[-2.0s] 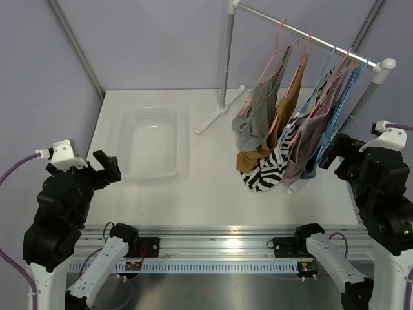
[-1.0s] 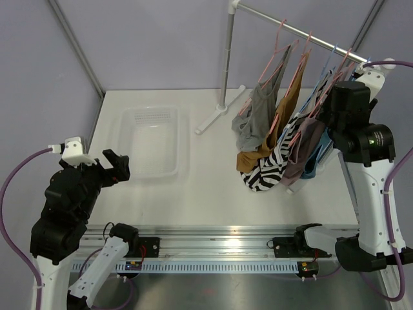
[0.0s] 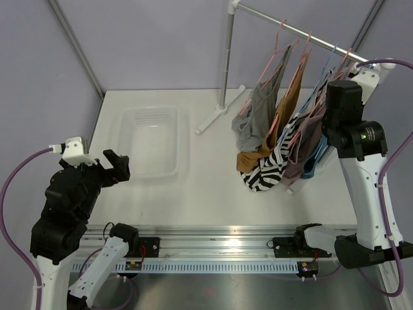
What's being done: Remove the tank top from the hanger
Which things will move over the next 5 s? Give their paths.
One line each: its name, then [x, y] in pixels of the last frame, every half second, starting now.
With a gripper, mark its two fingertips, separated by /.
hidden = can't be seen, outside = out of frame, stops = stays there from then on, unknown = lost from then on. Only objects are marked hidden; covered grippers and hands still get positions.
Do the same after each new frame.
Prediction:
blue tank top: [323, 132] [326, 136] [321, 156] [312, 188] [253, 178] [237, 172] [241, 172] [240, 172] [240, 173] [238, 173] [236, 173]
blue hanger: [339, 105] [352, 99] [350, 129] [339, 158] [273, 133] [246, 118] [247, 124] [247, 127] [246, 129] [246, 134] [249, 141]
robot's left gripper: [100, 161]/[127, 156] [100, 161]/[128, 156] [112, 155]/[138, 156] [154, 145]/[170, 154] [150, 121]/[168, 132] [174, 108]/[199, 116] [189, 104]/[212, 114] [200, 106]/[209, 109] [197, 104]/[215, 112] [202, 107]/[208, 109] [188, 107]/[188, 107]
robot's right gripper: [341, 114]/[341, 114] [347, 104]/[347, 104] [344, 140]/[344, 140] [341, 189]/[341, 189] [283, 140]/[283, 140] [258, 121]/[258, 121] [261, 129]/[261, 129] [260, 132]/[260, 132] [259, 134]/[259, 134] [259, 135]/[259, 135] [260, 152]/[260, 152]

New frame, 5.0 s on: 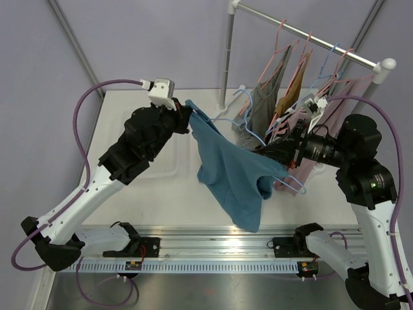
blue tank top: [236, 172] [239, 175] [242, 178] [247, 177] [237, 180] [213, 188] [207, 191] [209, 194] stops
blue hanger: [248, 142] [258, 114] [267, 85] [297, 66] [311, 66] [309, 55] [337, 116] [346, 145] [340, 128] [340, 107] [337, 104]
robot's left gripper: [190, 107]/[190, 107] [174, 116]/[174, 116] [196, 141]/[196, 141] [191, 150]/[191, 150] [172, 144]/[172, 144] [181, 144]/[181, 144] [193, 145]/[193, 145] [205, 154]/[209, 156] [187, 157]/[207, 166] [177, 166]/[198, 174] [181, 173]/[202, 182]
robot's right gripper: [260, 149]/[260, 149] [269, 169]/[269, 169] [267, 129]/[267, 129] [297, 111]/[297, 111] [306, 105]/[306, 105] [301, 80]/[301, 80] [348, 111]/[348, 111] [343, 167]/[343, 167] [329, 129]/[329, 129] [338, 110]/[339, 110] [334, 108]/[334, 108]

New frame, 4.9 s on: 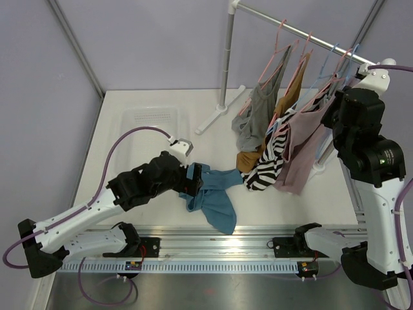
blue tank top: [212, 195] [212, 195] [212, 195] [212, 195] [214, 192] [209, 181] [175, 136] [145, 119] [152, 142] stops
robot's left gripper: [181, 173]/[202, 182] [180, 177]/[202, 186] [183, 181]/[204, 190] [193, 190]/[214, 199] [207, 198]/[211, 200] [210, 179]/[210, 179] [171, 125]/[171, 125] [134, 104]/[142, 103] [127, 120]/[153, 116] [134, 145]/[159, 145] [136, 147]/[161, 148]
robot's right gripper: [334, 107]/[334, 107] [341, 110]/[341, 110] [334, 114]/[341, 116] [326, 111]/[356, 121] [323, 134]/[353, 137] [315, 146]/[344, 145] [314, 148]/[343, 146] [303, 135]/[328, 134] [295, 93]/[318, 101] [315, 93]/[327, 99] [314, 90]/[323, 95]

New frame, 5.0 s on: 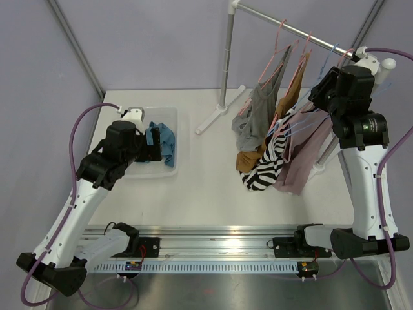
mauve tank top: [310, 139] [309, 140] [308, 140] [307, 139] [299, 145] [283, 154] [258, 156] [254, 159] [249, 163] [242, 167] [232, 179]
pink hanger: [324, 93] [325, 95] [328, 91] [328, 106] [322, 124] [308, 126] [265, 126] [259, 133] [256, 142] [248, 140] [254, 92]
black and white striped tank top: [277, 150] [277, 150] [277, 150] [277, 150] [278, 149] [280, 145] [282, 141] stops
robot's left gripper: [136, 147]/[161, 148] [136, 147]/[161, 148] [137, 147]/[162, 148] [140, 147]/[165, 150] [166, 134]/[190, 144] [185, 104]/[208, 121] [202, 94]/[226, 113] [212, 101]/[229, 113] [211, 100]/[211, 100] [179, 101]/[179, 101] [202, 137]/[202, 137]
robot's right gripper: [315, 90]/[323, 94] [318, 97]/[319, 98] [323, 92]/[323, 92] [319, 101]/[319, 101] [317, 140]/[317, 140] [303, 142]/[303, 142] [260, 125]/[260, 125] [260, 137]/[260, 137] [261, 143]/[261, 143] [260, 162]/[260, 162] [244, 108]/[244, 108]

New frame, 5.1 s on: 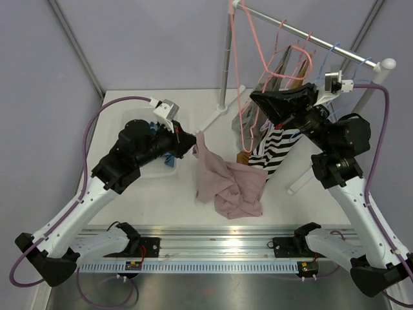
blue hanger: [339, 103] [338, 105] [340, 106] [341, 106] [340, 105] [341, 105] [345, 106] [349, 107] [348, 107] [341, 104] [345, 102]
mauve tank top: [229, 183] [229, 185] [228, 185] [228, 185] [228, 185] [228, 185] [228, 185] [228, 185] [227, 184] [216, 176] [189, 132]
pink hanger: [258, 72] [330, 114] [331, 138] [320, 102] [331, 95] [335, 93] [335, 96] [336, 98] [332, 98] stops
robot's left gripper: [198, 138]/[198, 138] [190, 144]/[203, 148] [178, 148]/[200, 157] [171, 153]/[194, 162] [170, 153]/[193, 162] [172, 155]/[194, 164] [193, 173]/[213, 184] [212, 188]/[231, 200] [229, 196]/[230, 196] [217, 169]/[218, 170] [174, 107]/[175, 107]
robot's right gripper: [254, 92]/[254, 92] [334, 143]/[334, 143] [321, 144]/[321, 144] [307, 100]/[307, 100] [329, 97]/[329, 97] [330, 96]/[330, 96] [317, 102]/[331, 111] [313, 115]/[337, 122] [297, 150]/[319, 142] [297, 154]/[320, 145] [299, 154]/[322, 145]

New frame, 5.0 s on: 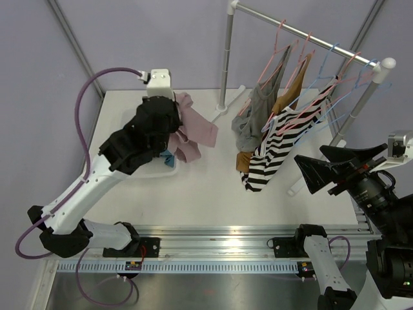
blue hanger: [345, 102] [346, 99] [347, 99] [345, 101] [344, 104] [343, 105] [344, 106] [350, 110] stops
mauve tank top: [187, 128] [147, 127] [146, 129] [145, 131] [144, 138] stops
black and white striped tank top: [283, 140] [283, 140] [283, 140] [283, 140] [283, 140] [283, 141] [283, 141] [283, 143] [282, 139] [272, 167] [268, 187]
blue hanger: [310, 91] [310, 91] [310, 91] [310, 91] [310, 91] [310, 91] [310, 91] [305, 92] [301, 97] [289, 144] [280, 163]
robot's left gripper: [171, 103]/[171, 103] [140, 96]/[140, 95] [148, 101]/[148, 101] [136, 110]/[136, 110] [138, 126]/[156, 122] [121, 109]/[146, 102] [123, 129]/[147, 124] [125, 129]/[149, 124] [142, 127]/[166, 128] [191, 123]/[210, 141] [230, 121]/[248, 144]
robot's right gripper: [299, 153]/[323, 145] [311, 141]/[336, 138] [304, 108]/[324, 113] [303, 105]/[324, 111] [302, 88]/[322, 97] [299, 87]/[312, 94] [298, 93]/[301, 95] [298, 94]/[298, 94] [295, 99]/[295, 99] [283, 164]/[283, 164] [277, 186]/[277, 186]

